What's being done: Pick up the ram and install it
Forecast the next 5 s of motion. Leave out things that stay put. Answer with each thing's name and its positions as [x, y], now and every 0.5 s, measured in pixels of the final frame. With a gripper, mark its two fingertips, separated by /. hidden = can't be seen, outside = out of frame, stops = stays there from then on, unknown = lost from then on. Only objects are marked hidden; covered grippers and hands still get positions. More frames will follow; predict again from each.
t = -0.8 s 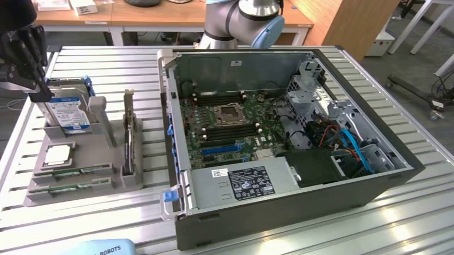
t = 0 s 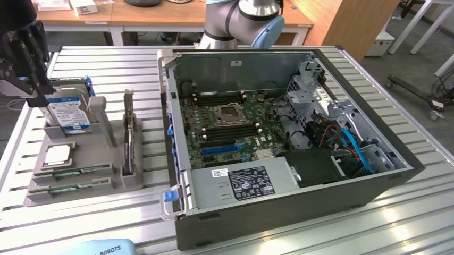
gripper: [47, 94]/[43, 103] [48, 93]/[43, 104] [50, 96]/[45, 108] [51, 99]/[46, 110] [53, 102]/[48, 113] [54, 104]/[49, 115] [55, 106]/[51, 117] [56, 108]/[52, 119] [58, 111]/[54, 122] [59, 113]/[55, 124] [59, 114]/[56, 125]

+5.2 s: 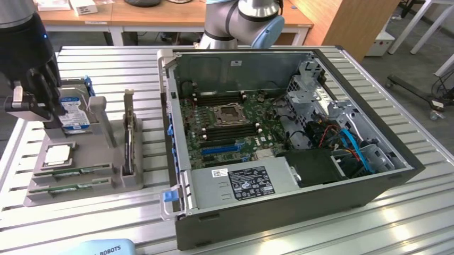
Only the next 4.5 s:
gripper: [59, 114]/[56, 125] [61, 117]/[57, 128] [62, 119]/[59, 130] [63, 120]/[60, 131] [63, 122]/[60, 133] [64, 123]/[61, 134] [65, 124]/[62, 135] [65, 126]/[63, 137] stops

